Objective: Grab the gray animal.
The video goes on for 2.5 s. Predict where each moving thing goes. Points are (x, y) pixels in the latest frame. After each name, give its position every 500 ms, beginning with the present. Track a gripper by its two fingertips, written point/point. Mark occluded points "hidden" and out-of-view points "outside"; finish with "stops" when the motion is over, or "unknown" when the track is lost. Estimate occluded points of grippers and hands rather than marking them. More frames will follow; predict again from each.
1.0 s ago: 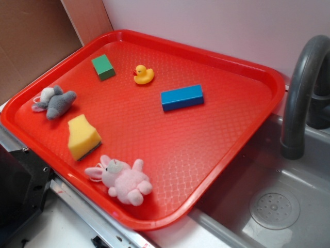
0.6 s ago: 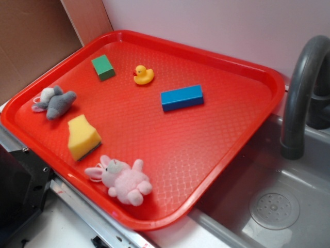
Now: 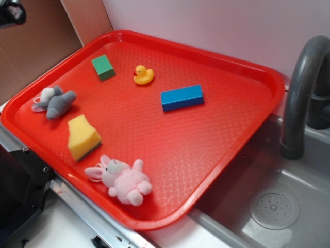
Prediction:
gray plush animal: (55, 102) (55, 103) (55, 104) (56, 105) (56, 87) (61, 42)
robot's right gripper: outside/(18, 22) (7, 64)/(44, 49) (31, 88)/(65, 73) (47, 110)/(78, 96) (51, 95)/(71, 87) (62, 30)/(81, 34)

